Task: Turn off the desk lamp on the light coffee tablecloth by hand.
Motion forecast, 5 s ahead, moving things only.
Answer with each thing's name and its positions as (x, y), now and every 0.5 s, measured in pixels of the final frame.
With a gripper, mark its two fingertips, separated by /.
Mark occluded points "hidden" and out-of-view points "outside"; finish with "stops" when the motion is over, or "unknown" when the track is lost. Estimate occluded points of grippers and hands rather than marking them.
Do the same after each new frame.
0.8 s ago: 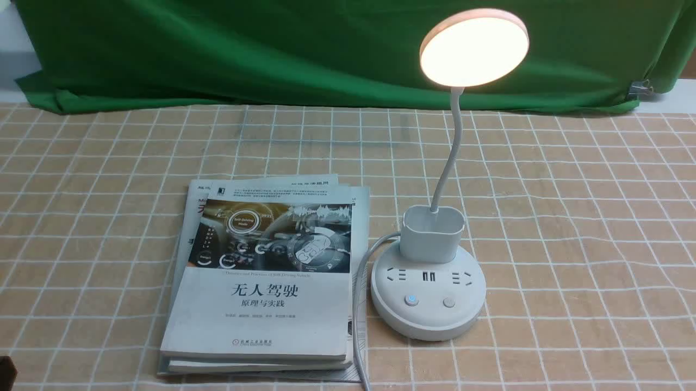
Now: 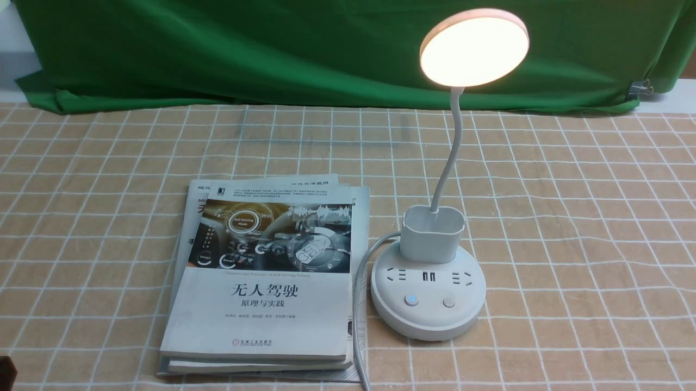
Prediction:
robot's right gripper: outside outside outside outside (514, 317)/(517, 316) (441, 295)/(444, 293) (448, 287)/(451, 286) (448, 291)/(451, 291) stops

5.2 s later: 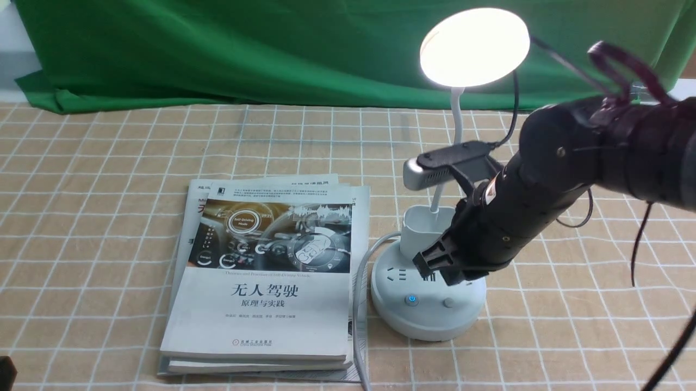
robot's right gripper: (448, 277)/(451, 276) (449, 275)/(452, 273) (447, 300)/(449, 299) (454, 268)/(457, 266) (538, 292)/(542, 290) (607, 329)/(610, 327) outside outside outside stops

